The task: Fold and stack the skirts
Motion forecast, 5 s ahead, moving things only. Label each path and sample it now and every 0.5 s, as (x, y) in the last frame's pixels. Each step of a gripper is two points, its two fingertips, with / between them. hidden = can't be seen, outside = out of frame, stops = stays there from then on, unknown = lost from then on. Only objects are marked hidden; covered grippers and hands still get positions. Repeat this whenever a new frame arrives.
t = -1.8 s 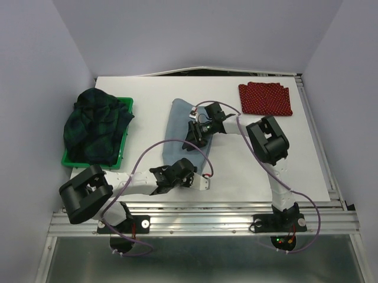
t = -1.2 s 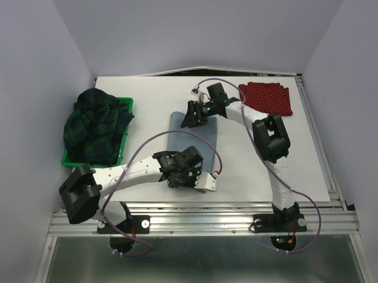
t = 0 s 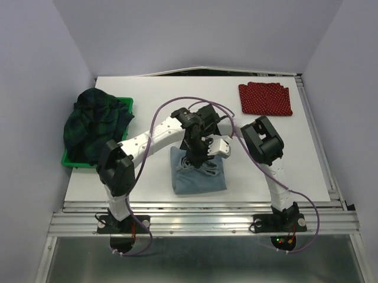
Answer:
light blue denim skirt: (198, 170) (198, 168) (198, 167) (197, 167) (197, 167) (197, 164) (197, 163) (196, 161) (193, 149) (192, 146) (191, 146)
robot's left gripper: (199, 166)/(199, 167) (198, 155)/(198, 157) (198, 150)/(198, 156) (192, 125)/(195, 137) (193, 156)/(195, 160) (190, 147)/(192, 147) (187, 144)/(190, 144) (183, 156)/(186, 156) (181, 141)/(184, 141) (180, 127)/(184, 129) (206, 145)/(211, 159)
robot's right gripper: (180, 153)/(182, 153) (180, 154)/(182, 154) (180, 154)/(182, 154) (177, 148)/(180, 148) (181, 130)/(187, 132) (203, 124)/(208, 127) (196, 163)/(199, 166) (193, 156)/(197, 160) (207, 129)/(215, 133) (213, 143)/(224, 152) (214, 140)/(224, 150)

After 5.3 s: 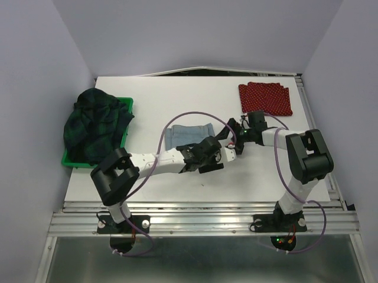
light blue denim skirt: (191, 146) (191, 146) (191, 144) (191, 143) (191, 143) (192, 141) (195, 135) (202, 121) (203, 120) (204, 116) (212, 103)
robot's left gripper: (204, 149)/(208, 164) (205, 157)/(206, 160) (203, 155)/(204, 157) (204, 154)/(205, 156) (206, 150)/(207, 152) (207, 150)/(209, 152) (184, 125)/(196, 137) (174, 134)/(188, 137) (185, 136)/(195, 131) (192, 135)/(195, 133) (199, 118)/(199, 118)
robot's right gripper: (213, 140)/(223, 151) (213, 141)/(222, 152) (210, 138)/(216, 152) (206, 137)/(211, 151) (206, 139)/(210, 150) (207, 143)/(209, 146) (208, 133)/(210, 134) (217, 122)/(219, 122) (219, 119)/(221, 118) (219, 118)/(222, 118) (226, 105)/(229, 105)

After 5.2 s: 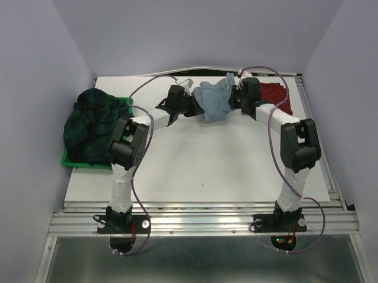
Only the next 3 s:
light blue denim skirt: (215, 99) (237, 87) (257, 87) (263, 93) (264, 94) stops
robot's left gripper: (204, 111)/(204, 111) (223, 97)/(223, 97) (246, 102)/(246, 102) (247, 102)/(248, 103) (230, 98)/(239, 101) (197, 90)/(210, 94) (139, 86)/(156, 87)
robot's right gripper: (230, 101)/(232, 101) (251, 85)/(254, 85) (277, 90)/(279, 90) (280, 94)/(282, 94) (274, 99)/(283, 103) (283, 82)/(300, 87) (268, 86)/(283, 89)

